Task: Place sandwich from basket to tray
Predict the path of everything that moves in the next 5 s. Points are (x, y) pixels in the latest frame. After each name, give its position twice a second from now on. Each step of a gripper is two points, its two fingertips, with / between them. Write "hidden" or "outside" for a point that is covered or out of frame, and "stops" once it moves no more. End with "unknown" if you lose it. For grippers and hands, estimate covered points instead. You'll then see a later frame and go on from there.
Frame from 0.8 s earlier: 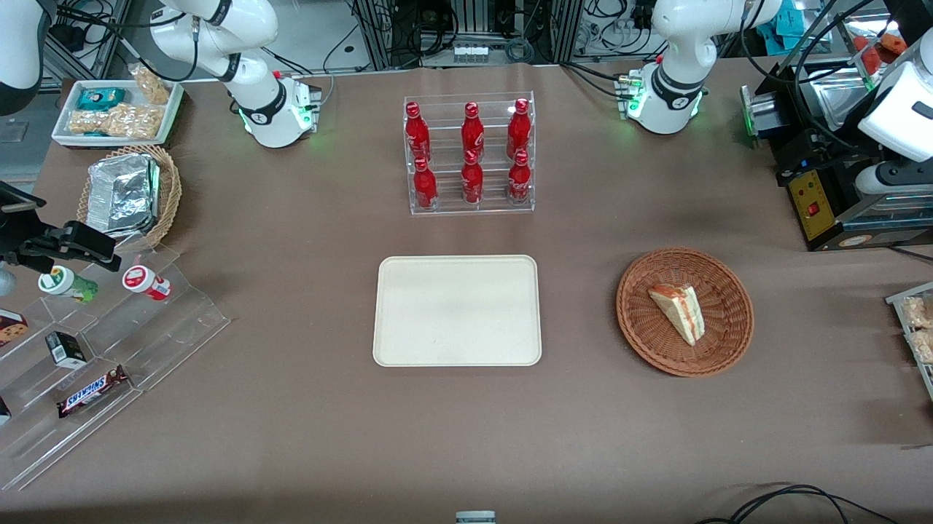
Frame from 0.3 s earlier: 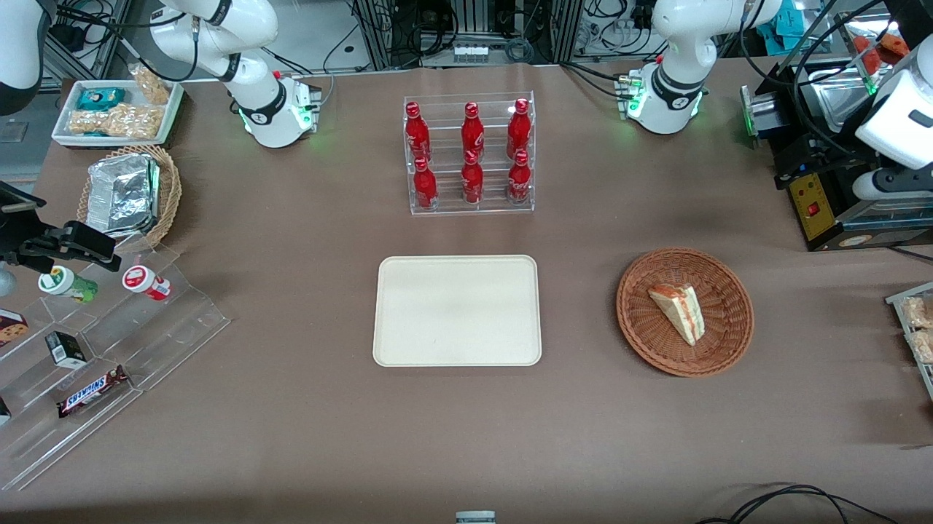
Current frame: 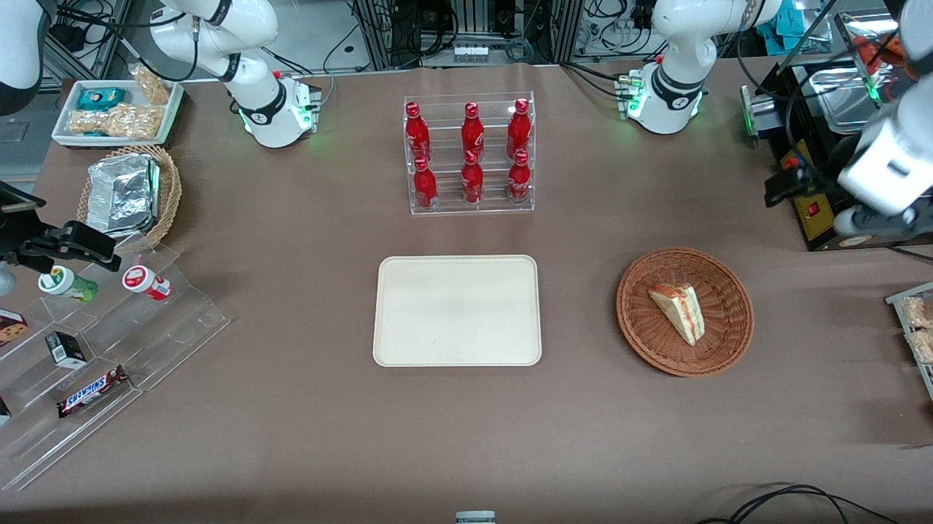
triangular sandwich: (679, 311) (679, 311) (679, 311) (679, 311) (679, 311) (679, 311) (679, 312) (681, 315) (669, 310) (559, 310) (490, 316)
gripper: (770, 201)/(829, 197) (734, 253)/(781, 242) (701, 288)/(735, 269) (700, 298)/(732, 277) (691, 313)/(722, 291) (676, 317)/(706, 295) (668, 315)/(696, 293) (670, 312)/(681, 302) (687, 304)/(696, 297) (549, 281)/(555, 280) (476, 293)/(483, 292)

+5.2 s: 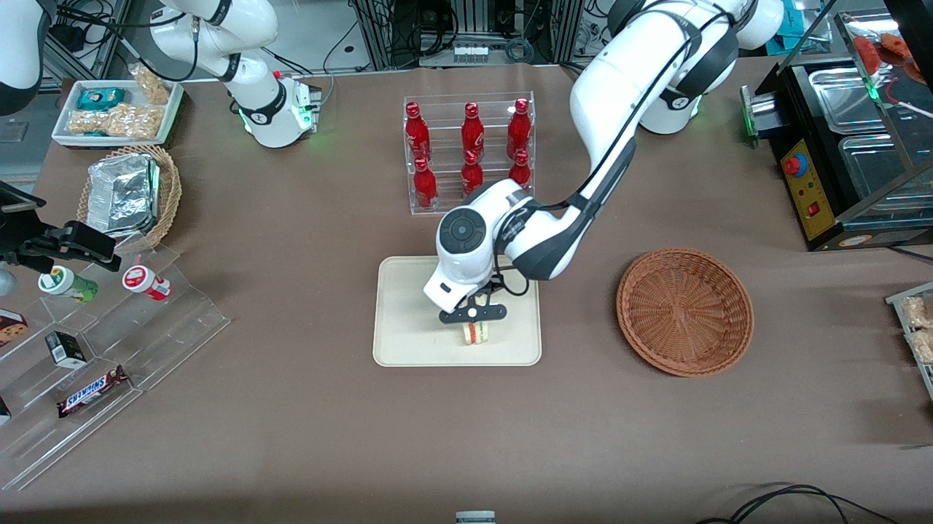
triangular sandwich: (474, 319) (461, 313) (458, 311) stops
gripper: (469, 297)/(476, 296) (454, 292)/(467, 291) (440, 294)/(474, 292) (457, 303)/(499, 297) (542, 292)/(592, 283) (697, 233)/(752, 227) (758, 200)/(814, 189) (785, 177)/(846, 172) (809, 158)/(874, 151) (805, 159)/(870, 153) (806, 166)/(872, 160)

